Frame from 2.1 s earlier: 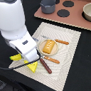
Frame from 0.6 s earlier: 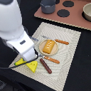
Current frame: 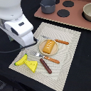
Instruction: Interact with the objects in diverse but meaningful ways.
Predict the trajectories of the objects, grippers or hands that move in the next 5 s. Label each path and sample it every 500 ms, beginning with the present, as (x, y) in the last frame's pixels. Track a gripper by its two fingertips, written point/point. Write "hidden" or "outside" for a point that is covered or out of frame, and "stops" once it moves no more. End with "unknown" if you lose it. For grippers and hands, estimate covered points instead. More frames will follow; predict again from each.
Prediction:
gripper: (22, 47)/(12, 39) (20, 42)/(11, 34) (15, 42)/(10, 32) (12, 42)/(10, 31) (10, 39)/(11, 29) (8, 38)/(13, 28) (8, 38)/(14, 28) (9, 37)/(16, 28) (9, 36)/(18, 28) (10, 36)/(18, 28) (9, 38)/(18, 30)

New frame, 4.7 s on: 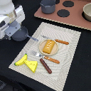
gray frying pan: (21, 34) (21, 34) (21, 34) (21, 34) (21, 34) (21, 34) (21, 34) (23, 31) (28, 22) (35, 18) (41, 17)
gripper: (10, 37)/(18, 29) (9, 39)/(18, 32) (9, 41)/(17, 34) (8, 41)/(17, 33) (8, 41)/(16, 34) (10, 39)/(14, 36) (12, 38)/(12, 38) (14, 36)/(14, 36) (19, 24)/(19, 24) (27, 22)/(27, 22) (33, 22)/(33, 22)

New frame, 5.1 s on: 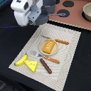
gray frying pan: (42, 17) (48, 17) (53, 16) (59, 17) (61, 10) (64, 6) (65, 7) (63, 8) (66, 8) stops
gripper: (34, 22)/(35, 22) (41, 21)/(41, 21) (47, 21)/(48, 21) (53, 22)/(53, 22) (56, 14)/(56, 14) (61, 10)/(61, 10) (64, 10)/(64, 10) (63, 12)/(63, 12) (68, 12)/(68, 12) (68, 12)/(68, 12) (66, 12)/(66, 12)

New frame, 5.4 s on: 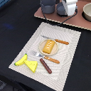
gray frying pan: (65, 8) (66, 9) (66, 9) (66, 10) stops
gripper: (67, 12)/(67, 12) (67, 13)/(67, 13) (67, 14)/(67, 14) (67, 14)/(67, 14) (69, 13)/(67, 9) (73, 5)/outside (72, 9)/(68, 2) (70, 15)/(68, 8) (66, 23)/(65, 15) (58, 33)/(61, 25) (50, 41)/(58, 34)

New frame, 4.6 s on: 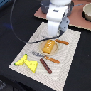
gripper: (56, 35)/(60, 27) (49, 41)/(58, 34) (47, 39)/(59, 36) (46, 38)/(59, 39) (45, 39)/(57, 43) (44, 40)/(56, 44) (44, 40)/(55, 45) (45, 41)/(55, 44) (47, 41)/(53, 43) (53, 37)/(55, 38) (58, 32)/(58, 32)

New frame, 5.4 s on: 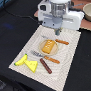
toy bread loaf: (48, 47) (48, 47) (48, 47) (48, 47) (48, 47) (48, 47) (49, 47) (49, 46) (50, 43) (50, 37) (49, 30)
gripper: (58, 32)/(58, 32) (56, 31)/(60, 33) (50, 32)/(63, 36) (47, 38)/(59, 42) (45, 41)/(56, 46) (44, 43)/(55, 48) (46, 44)/(54, 47) (47, 44)/(53, 47) (48, 41)/(55, 43) (47, 36)/(55, 37) (46, 29)/(53, 28)

